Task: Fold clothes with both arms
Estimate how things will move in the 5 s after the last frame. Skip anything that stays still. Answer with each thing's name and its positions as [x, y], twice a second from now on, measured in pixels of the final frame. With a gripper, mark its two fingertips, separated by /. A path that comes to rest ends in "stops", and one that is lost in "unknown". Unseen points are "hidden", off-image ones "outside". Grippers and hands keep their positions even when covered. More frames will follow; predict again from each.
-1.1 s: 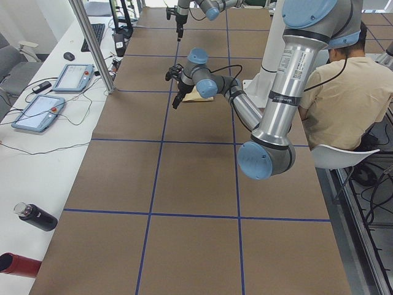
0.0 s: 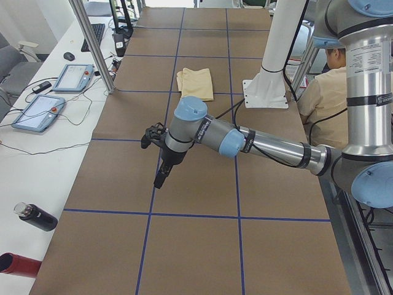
robot's left gripper: [157, 189]/[167, 172] [168, 204]/[176, 184] [176, 208]/[183, 186] [181, 214]/[186, 192] [186, 218]/[191, 196] [186, 219]/[192, 197] stops

